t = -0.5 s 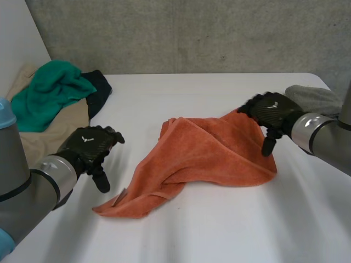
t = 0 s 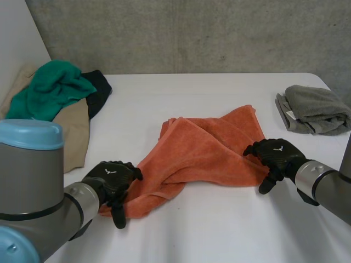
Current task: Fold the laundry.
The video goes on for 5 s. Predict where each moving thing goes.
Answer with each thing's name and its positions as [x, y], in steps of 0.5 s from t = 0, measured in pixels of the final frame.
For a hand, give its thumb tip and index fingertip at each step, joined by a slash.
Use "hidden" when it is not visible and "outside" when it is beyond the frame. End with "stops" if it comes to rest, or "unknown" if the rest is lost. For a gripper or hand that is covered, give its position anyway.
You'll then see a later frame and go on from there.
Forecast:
orange towel: [196, 159] [198, 129] [200, 98] [188, 103] [174, 117] [159, 130] [181, 88] [189, 96] [200, 122] [161, 99] [148, 96]
left robot hand: [121, 226]/[140, 178] [104, 150]/[113, 116] [87, 75]/[86, 53] [84, 70]/[83, 52] [84, 82]/[86, 66] [85, 94]/[89, 79] [89, 36]/[92, 27] [89, 95]/[93, 85] [88, 111]/[92, 99] [93, 34]/[92, 22] [44, 20]/[39, 6]
right robot hand: [263, 191]/[245, 154] [269, 110]/[257, 86] [275, 29]/[270, 19] [269, 45]/[265, 34] [261, 86]/[257, 70] [253, 126]/[248, 105] [271, 55]/[257, 34] [256, 100]/[238, 83] [263, 132]/[254, 87] [245, 154]/[249, 113] [303, 110]/[300, 102]

